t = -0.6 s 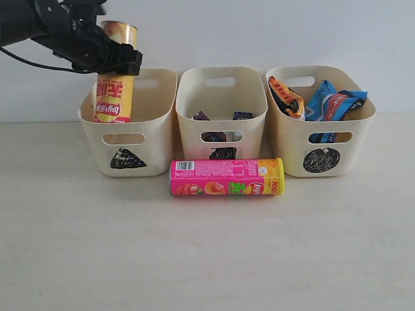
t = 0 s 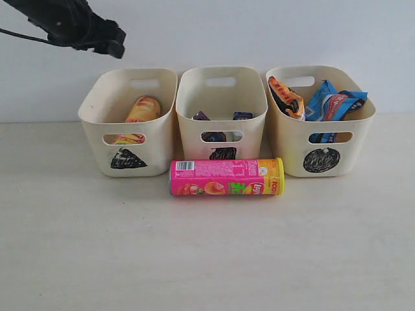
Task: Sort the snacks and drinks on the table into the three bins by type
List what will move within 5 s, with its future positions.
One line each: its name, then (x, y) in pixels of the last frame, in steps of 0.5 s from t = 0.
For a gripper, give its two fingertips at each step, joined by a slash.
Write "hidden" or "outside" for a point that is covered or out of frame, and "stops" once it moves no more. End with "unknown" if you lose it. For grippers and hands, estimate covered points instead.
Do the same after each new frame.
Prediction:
pink chip can: (226, 178) (226, 178) (226, 178) (226, 178) (226, 178) (226, 178) (231, 186) (224, 195) (213, 161) (174, 73) (120, 45)
robot's left gripper: (93, 50)/(118, 57) (95, 89)/(97, 90) (188, 147)/(190, 153) (214, 165)/(210, 203) (221, 158)/(226, 206) (220, 165)/(224, 212) (223, 173)/(226, 220) (215, 190)/(217, 223) (208, 153)/(213, 188) (145, 58)/(173, 80) (101, 48)/(133, 59)

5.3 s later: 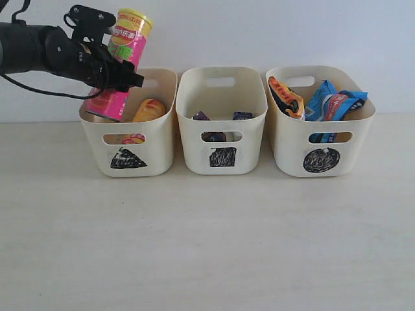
pink chip can: (119, 65) (121, 84) (122, 104) (123, 119) stops
robot's left gripper: (109, 75)/(138, 84) (97, 71)/(122, 78) (57, 80)/(59, 80) outside/(0, 117) outside outside outside outside outside stops

